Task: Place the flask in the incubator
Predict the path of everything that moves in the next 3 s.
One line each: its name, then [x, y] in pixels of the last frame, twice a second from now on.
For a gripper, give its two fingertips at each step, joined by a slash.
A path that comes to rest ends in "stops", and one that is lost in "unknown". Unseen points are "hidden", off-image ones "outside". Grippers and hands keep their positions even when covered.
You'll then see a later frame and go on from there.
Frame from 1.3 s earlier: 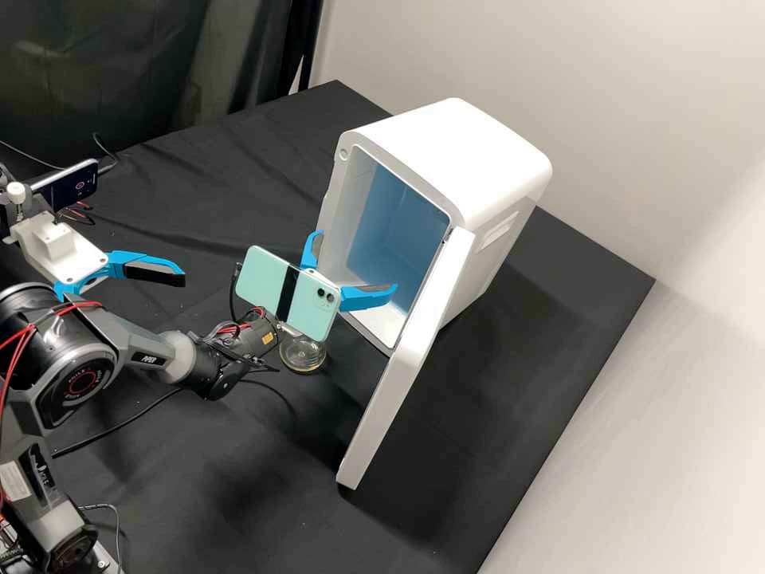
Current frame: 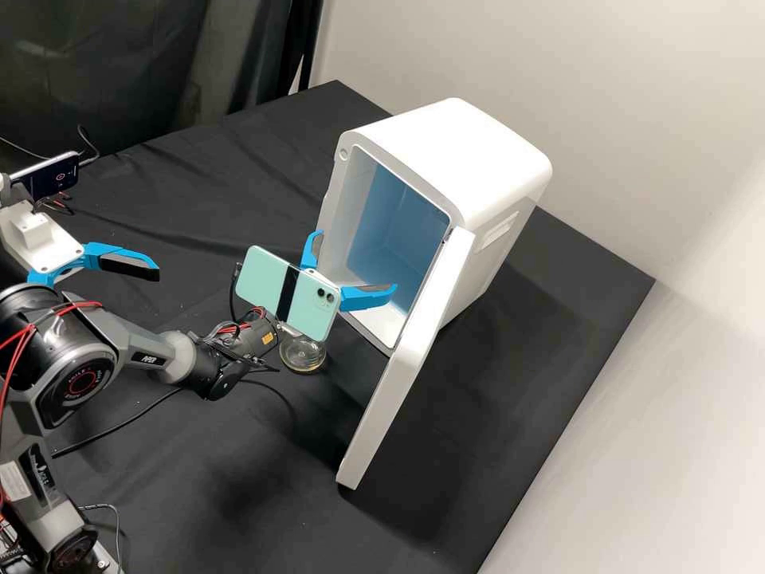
robot's left gripper: [50, 328]/[150, 268] [48, 342]/[140, 286] [78, 340]/[160, 281] [138, 321]/[195, 262] [157, 311]/[205, 252] [165, 291]/[210, 234] [163, 289]/[209, 233]

